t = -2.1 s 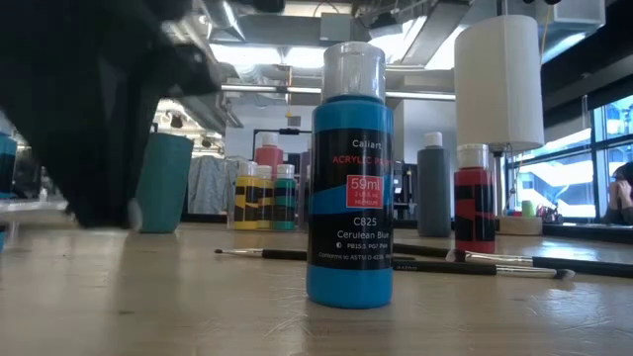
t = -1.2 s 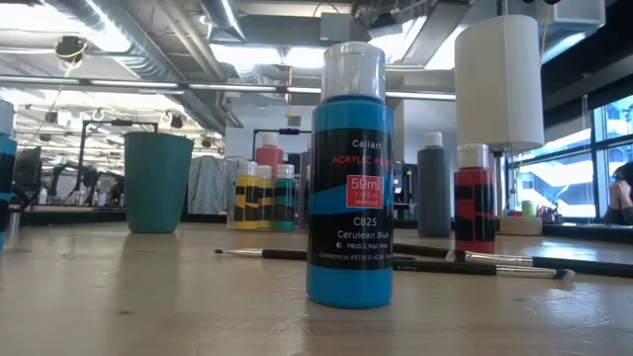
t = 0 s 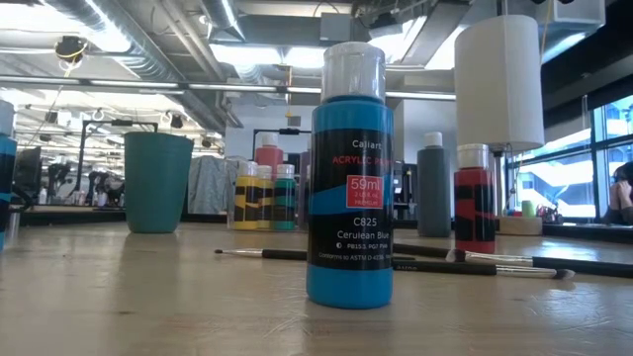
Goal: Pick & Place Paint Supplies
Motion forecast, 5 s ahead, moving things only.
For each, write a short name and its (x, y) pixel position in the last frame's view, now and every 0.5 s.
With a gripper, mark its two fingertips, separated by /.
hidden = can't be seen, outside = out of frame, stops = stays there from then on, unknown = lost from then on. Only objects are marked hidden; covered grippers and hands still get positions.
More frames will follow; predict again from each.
black-handled paintbrush: hidden (137, 35) (138, 45) (140, 63) (141, 81) (144, 92) (150, 97) (158, 96) (168, 82) (220, 19) (253, 18)
robot's left gripper: outside outside (162, 6)/(162, 5) (166, 13)/(166, 13) (158, 48)/(158, 47) (158, 47)/(158, 46) (164, 54)/(164, 54) (172, 54)/(172, 54) (179, 48)/(180, 48) (223, 5)/(223, 5) outside

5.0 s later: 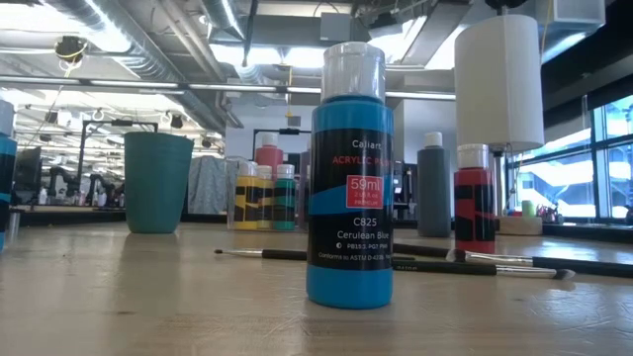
black-handled paintbrush: (253, 18) (198, 6) (178, 36) (168, 66) (164, 87) (161, 106) (162, 114) (163, 120) stops
robot's left gripper: outside outside outside (174, 24)/(174, 24) (168, 43)/(168, 43) (170, 60)/(170, 60) (172, 70)/(172, 70) (175, 77)/(176, 76) (175, 79)/(177, 76) stops

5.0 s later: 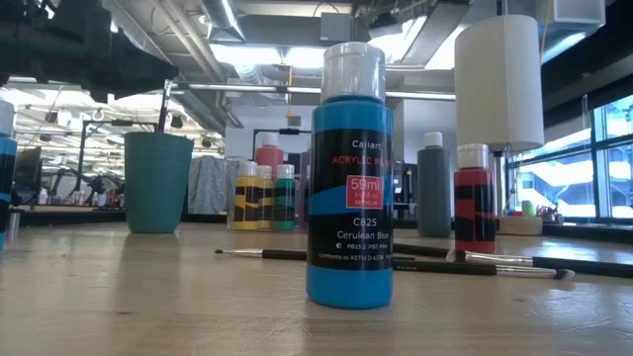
robot's left gripper: (173, 82)/(179, 73) (174, 85)/(179, 74) (178, 48)/(178, 32) (178, 45)/(178, 28) (178, 45)/(178, 27) (178, 45)/(178, 27) (178, 46)/(178, 28) (179, 48)/(179, 32) stops
robot's right gripper: outside outside outside outside outside outside outside/(556, 26) (512, 22)/(516, 59) (512, 14)/(513, 54) (459, 70)/(476, 89) (468, 109)/(476, 120)

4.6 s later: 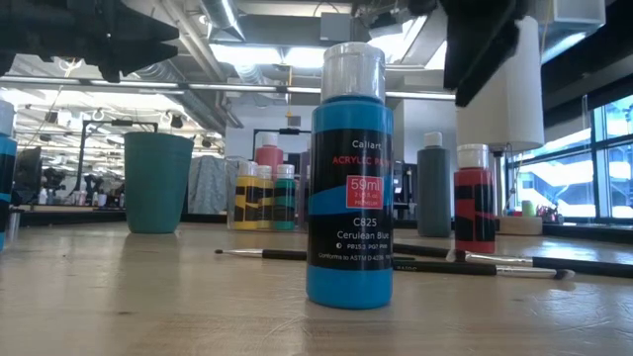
robot's right gripper: (448, 81)/(461, 98) (471, 109)/(479, 121) (474, 107)/(478, 124) (455, 109)/(463, 127) (472, 112)/(477, 128) (481, 110)/(475, 127) (506, 105)/(476, 127) (504, 104)/(475, 127) (495, 103)/(472, 126) stops

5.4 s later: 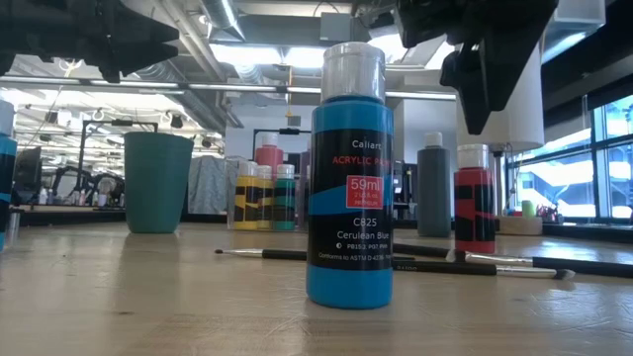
robot's right gripper: (493, 101)/(475, 126) (478, 97)/(463, 124) (478, 96)/(462, 124) (477, 96)/(463, 124) (476, 90)/(461, 123) (494, 94)/(475, 125) (515, 85)/(478, 122) (517, 85)/(477, 122) (514, 85)/(477, 122) (496, 79)/(466, 120) (503, 78)/(473, 119)

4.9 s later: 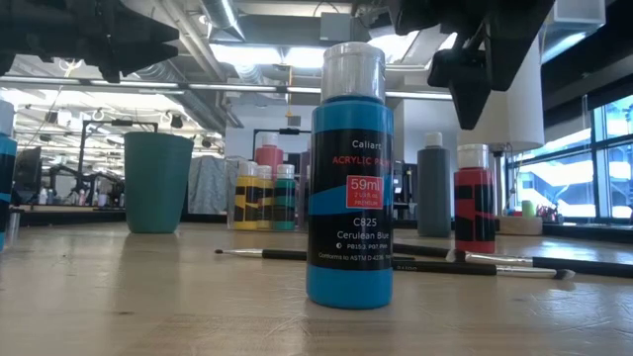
robot's right gripper: (498, 79)/(469, 119) (509, 78)/(476, 119) (531, 101)/(493, 126) (565, 23)/(510, 69) outside/(552, 8) outside outside/(580, 27) (622, 24)/(561, 84) (576, 43)/(534, 93) (558, 37)/(526, 89) (540, 12)/(500, 66)

